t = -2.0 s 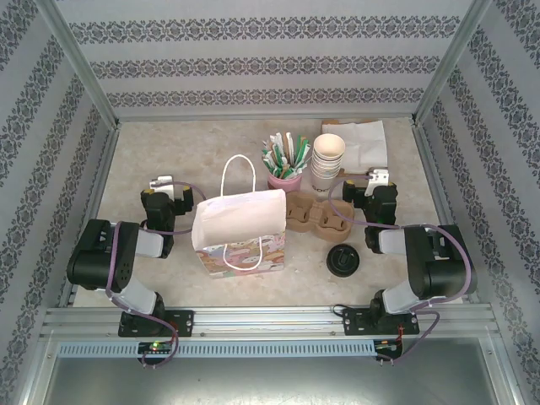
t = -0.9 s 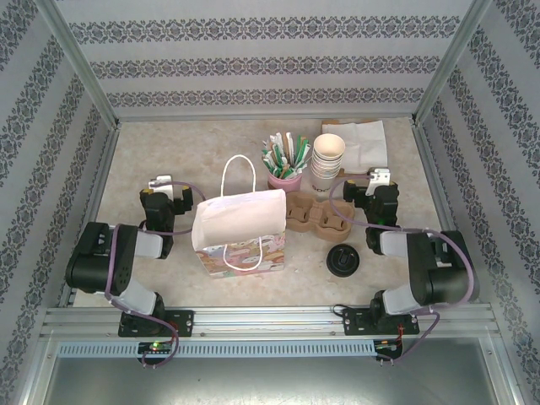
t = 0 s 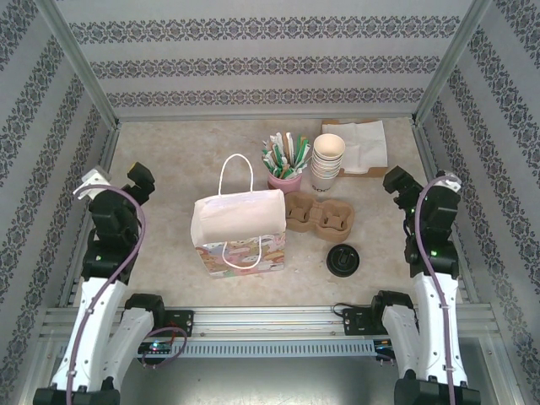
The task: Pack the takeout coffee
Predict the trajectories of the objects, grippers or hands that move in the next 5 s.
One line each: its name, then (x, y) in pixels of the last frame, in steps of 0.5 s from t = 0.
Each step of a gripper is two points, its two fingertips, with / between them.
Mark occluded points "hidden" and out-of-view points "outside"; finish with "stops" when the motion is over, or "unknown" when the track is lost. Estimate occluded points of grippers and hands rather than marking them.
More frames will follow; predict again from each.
black paper coffee cup: (328, 151) (328, 151) (328, 151) (328, 151) (328, 151) (327, 150) (334, 139) (342, 127) (352, 132) (336, 197) (310, 237)
robot's left gripper: (107, 188)/(134, 167) (143, 172)/(168, 164) (163, 185)/(180, 180) (166, 189)/(181, 185) (169, 191)/(183, 187) (168, 190)/(182, 185) (169, 189)/(182, 185) (172, 183)/(180, 180) (207, 163)/(215, 163) (248, 179)/(256, 182) (241, 178)/(251, 181)
robot's right gripper: (395, 170)/(418, 190) (376, 157)/(395, 168) (333, 142)/(347, 147) (337, 148)/(347, 152) (340, 146)/(345, 149) (341, 145)/(342, 145) (345, 143)/(346, 143) (358, 126)/(358, 127) (375, 124)/(376, 124) (352, 200)/(353, 200) (327, 233)/(328, 233)

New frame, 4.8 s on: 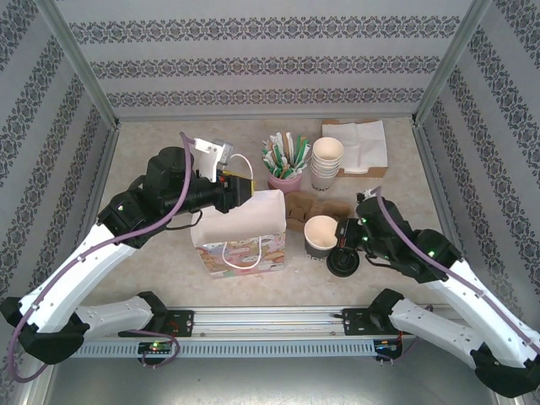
black paper coffee cup: (321, 237) (294, 238) (294, 241) (300, 249) (303, 253) stops
patterned paper bag: (240, 231) (234, 231) (226, 230) stops
robot's left gripper: (244, 180)/(253, 183) (237, 176)/(246, 179) (237, 176)/(246, 179) (236, 178)/(246, 182) (236, 179)/(246, 183) (232, 180)/(242, 183) (222, 185)/(233, 189) (218, 187)/(229, 191) stops
robot's right gripper: (336, 229)/(337, 229) (309, 229)/(310, 230) (308, 234)/(309, 234) (315, 245)/(316, 245) (316, 245)/(320, 246) (323, 240)/(340, 244) (337, 251)/(360, 259) (334, 254)/(357, 261) stops

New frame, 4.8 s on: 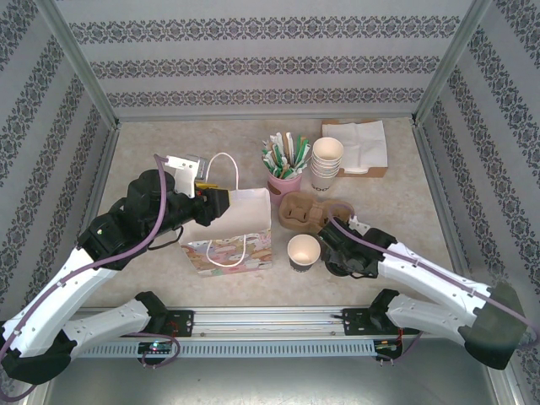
black cup lid: (341, 259) (340, 259) (339, 258) (338, 257) (337, 257) (337, 251) (337, 244) (334, 239) (321, 242) (308, 245) (303, 247)
robot's right gripper: (330, 254)/(355, 262) (331, 256)/(356, 264) (331, 257)/(355, 265) (330, 255)/(354, 264) (328, 256)/(353, 264) (329, 256)/(351, 264) (331, 249)/(353, 256) (322, 241)/(346, 243) (297, 247)/(320, 245) (292, 249)/(315, 245) (290, 252)/(313, 247)

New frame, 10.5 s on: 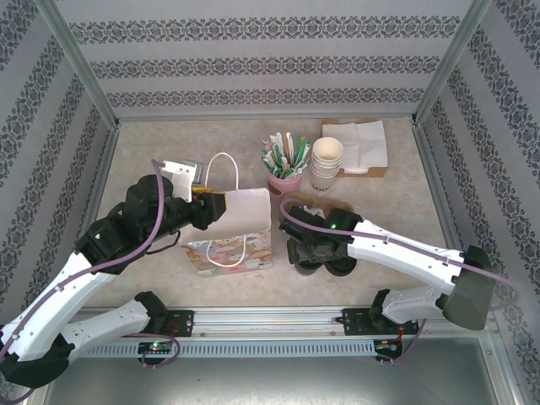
robot's left gripper: (212, 192)/(224, 196) (212, 192)/(224, 195) (192, 193)/(205, 198) (171, 200)/(185, 203) (168, 202)/(184, 206) (172, 208)/(188, 214) stops
robot's right gripper: (296, 255)/(323, 252) (299, 231)/(321, 221) (320, 189)/(338, 182) (309, 204)/(328, 201) (316, 198)/(327, 186) (316, 220)/(318, 208) (317, 223)/(319, 209) (316, 224)/(318, 208) (315, 223)/(318, 208) (316, 219)/(319, 205) (315, 218)/(318, 204)

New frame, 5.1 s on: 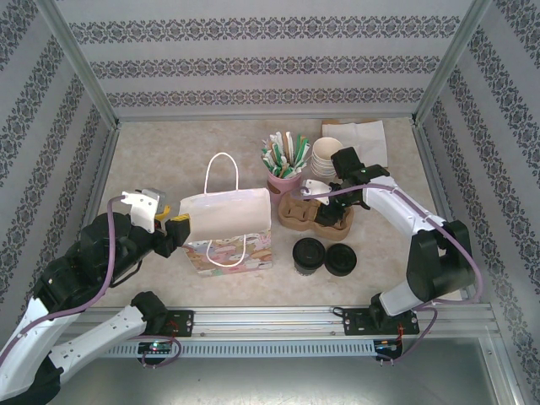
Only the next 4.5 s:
brown cardboard cup carrier: (316, 211) (316, 210) (317, 208) (320, 208) (325, 208) (324, 197) (295, 185) (245, 188) (222, 194) (214, 196)
robot's left gripper: (170, 209)/(188, 216) (170, 209)/(188, 216) (170, 209)/(188, 216) (165, 204)/(184, 211) (155, 194)/(176, 200) (167, 182)/(191, 187) (168, 182)/(189, 179) (162, 187)/(178, 181) (151, 196)/(166, 190) (145, 199)/(161, 194)
robot's right gripper: (315, 219)/(318, 205) (313, 219)/(316, 205) (314, 215)/(316, 204) (317, 215)/(320, 204) (323, 219)/(326, 207) (326, 211)/(330, 198) (301, 195)/(304, 179) (247, 200)/(247, 184) (225, 205)/(224, 190) (219, 206)/(218, 192)

